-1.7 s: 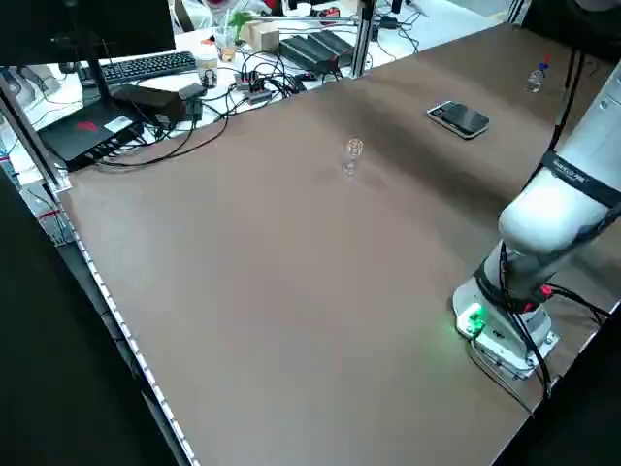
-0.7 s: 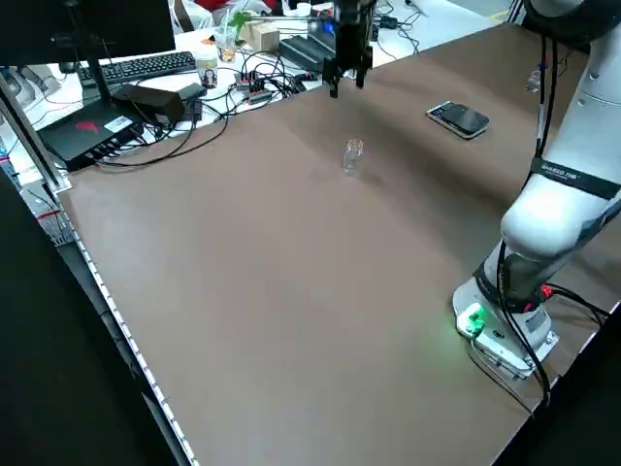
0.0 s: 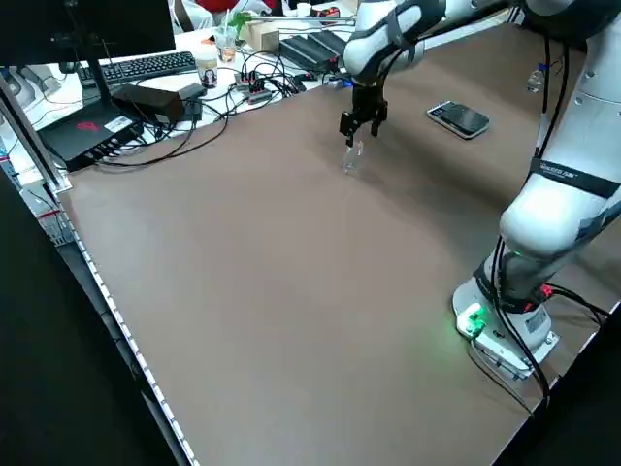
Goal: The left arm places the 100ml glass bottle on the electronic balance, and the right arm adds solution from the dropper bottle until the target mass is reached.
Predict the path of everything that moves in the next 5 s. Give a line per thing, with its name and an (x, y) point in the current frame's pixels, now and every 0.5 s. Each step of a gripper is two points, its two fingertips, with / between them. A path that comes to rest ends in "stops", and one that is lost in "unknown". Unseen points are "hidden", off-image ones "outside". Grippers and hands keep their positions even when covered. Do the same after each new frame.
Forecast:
clear glass bottle: (352, 156) (353, 157) (352, 154) (351, 149) (349, 145) (386, 118) (423, 91) (441, 92) (452, 96) (458, 100) (460, 104)
left gripper: (349, 147)/(375, 136) (350, 155)/(369, 147) (349, 153)/(364, 146) (347, 146)/(361, 139) (344, 139)/(357, 132) (382, 111)/(393, 105) (419, 84)/(430, 78) (437, 83)/(447, 78) (449, 87)/(459, 82) (456, 93)/(466, 87) (457, 96)/(468, 90)

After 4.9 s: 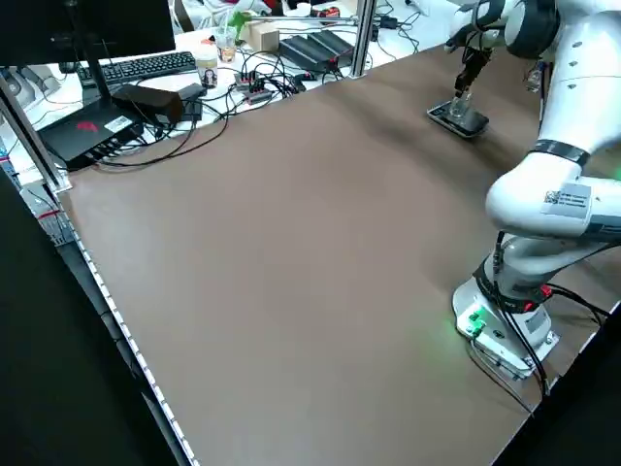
left gripper: (457, 96)/(468, 90) (456, 94)/(471, 84) (441, 67)/(457, 55) (421, 31)/(438, 17) outside outside outside outside outside outside outside

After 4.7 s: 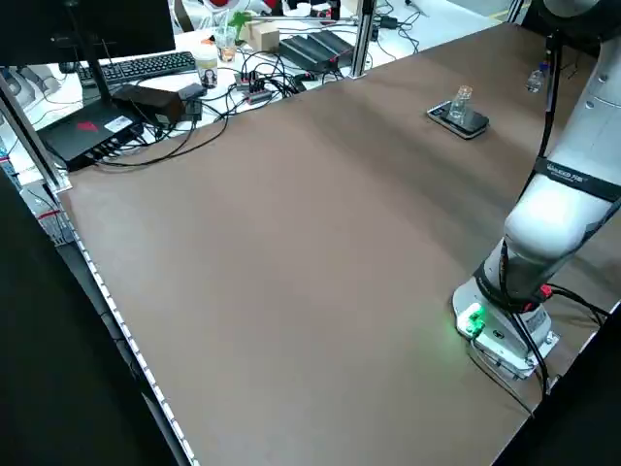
dropper with red bulb: (541, 70) (541, 69) (541, 68) (541, 68) (541, 69) (541, 69) (542, 69) (542, 65) (544, 52) (546, 40) (545, 31)
right gripper: (545, 56)/(551, 59) (545, 56)/(550, 58) (545, 55)/(550, 58) (545, 55)/(549, 58) (545, 55)/(550, 58) (545, 55)/(551, 58) (545, 55)/(551, 58) (546, 51)/(552, 54) (548, 39)/(554, 41) (549, 26)/(555, 29) (548, 18)/(554, 21)

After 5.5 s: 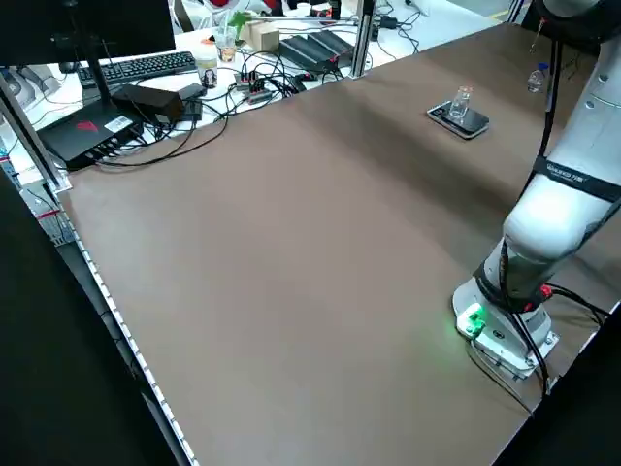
dropper with red bulb: (538, 34) (526, 37) (515, 39) (504, 43) (494, 51) (484, 58) (477, 66) (474, 74) (474, 74) (474, 74) (479, 62)
right gripper: (540, 19)/(546, 22) (530, 21)/(536, 24) (519, 23)/(525, 26) (509, 27)/(515, 30) (498, 34)/(504, 37) (488, 42)/(494, 45) (481, 51)/(487, 54) (477, 59)/(483, 62) (478, 60)/(483, 63) (478, 60)/(483, 63) (483, 48)/(489, 51)

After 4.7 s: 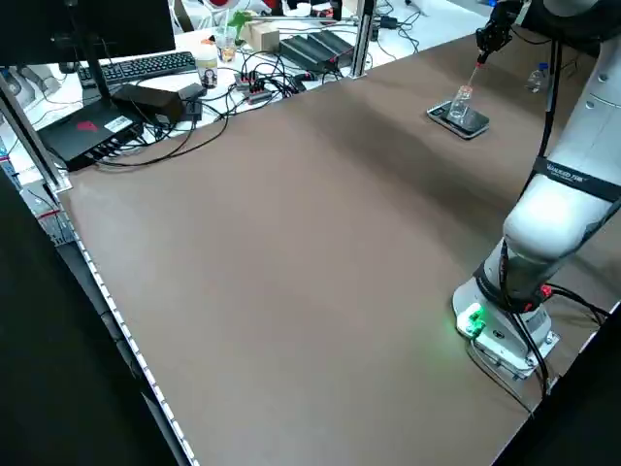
dropper with red bulb: (475, 74) (482, 57) (489, 40) (507, 29) (532, 24) (544, 27) (547, 37) (550, 47) stops
right gripper: (478, 60)/(483, 63) (486, 42)/(491, 45) (494, 25)/(499, 27) (512, 15)/(517, 17) (536, 10)/(542, 13) (548, 14)/(554, 16) (551, 23)/(557, 26) (554, 33)/(560, 36) stops

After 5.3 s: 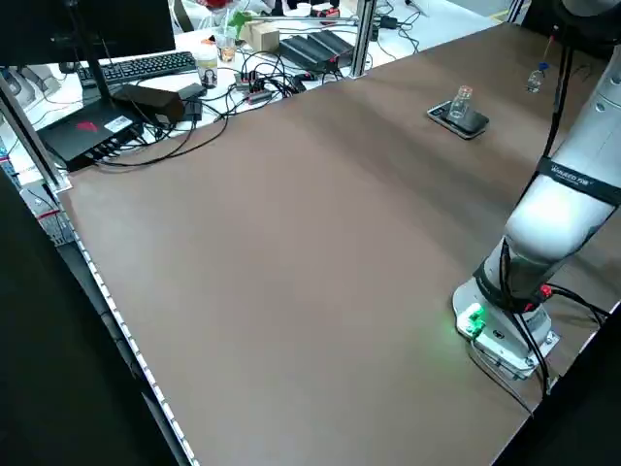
dropper with red bulb: (548, 47) (549, 48) (549, 49) (550, 49) (550, 49) (552, 54) (552, 55) (550, 56) (548, 57) (547, 59) (544, 64)

